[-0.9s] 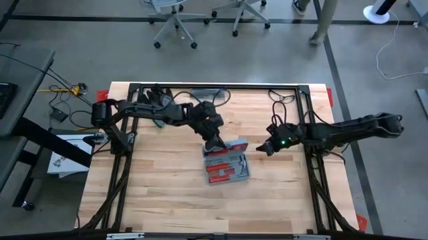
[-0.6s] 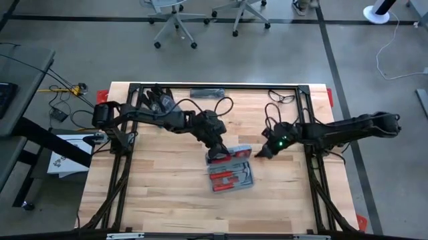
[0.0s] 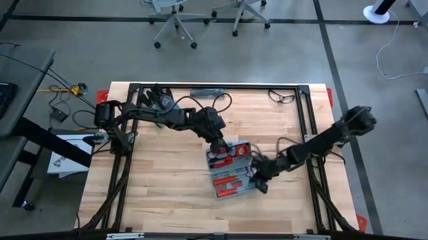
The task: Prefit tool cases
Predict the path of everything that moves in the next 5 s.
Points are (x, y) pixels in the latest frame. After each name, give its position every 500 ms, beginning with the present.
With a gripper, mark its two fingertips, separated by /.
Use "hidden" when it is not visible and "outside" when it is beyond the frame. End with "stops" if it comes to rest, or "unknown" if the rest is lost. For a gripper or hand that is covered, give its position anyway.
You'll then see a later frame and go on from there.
blue-grey plastic tool case: (231, 170) (229, 167) (225, 167) (222, 167) (220, 166) (218, 164) (217, 164) (216, 165) (219, 164) (223, 162) (225, 162)
robot's left gripper: (228, 145)/(228, 145) (229, 148)/(229, 148) (227, 161)/(228, 162) (227, 166)/(228, 168) (227, 172)/(228, 174) (231, 189)/(232, 191) (230, 189)/(230, 190) (207, 196)/(207, 196) (204, 178)/(204, 179) (203, 170)/(204, 170) (203, 160)/(203, 161)
robot's right gripper: (250, 180)/(250, 180) (241, 180)/(241, 180) (239, 174)/(239, 174) (238, 171)/(238, 171) (240, 166)/(240, 166) (240, 161)/(240, 161) (238, 156)/(238, 156) (238, 153)/(238, 153) (242, 164)/(242, 164) (249, 162)/(249, 162) (233, 157)/(233, 157)

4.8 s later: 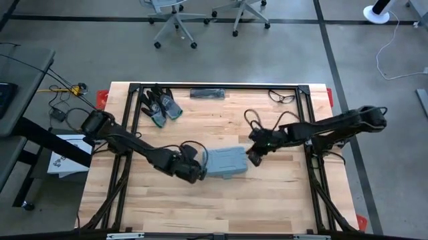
robot's left gripper: (200, 163)/(200, 163) (207, 163)/(207, 163) (208, 162)/(208, 162) (211, 154)/(211, 154) (194, 143)/(194, 143) (182, 149)/(182, 149) (176, 150)/(176, 150) stops
robot's right gripper: (247, 153)/(247, 153) (226, 168)/(226, 168) (222, 175)/(222, 175) (239, 154)/(239, 154) (267, 136)/(267, 136) (268, 143)/(268, 143) stops

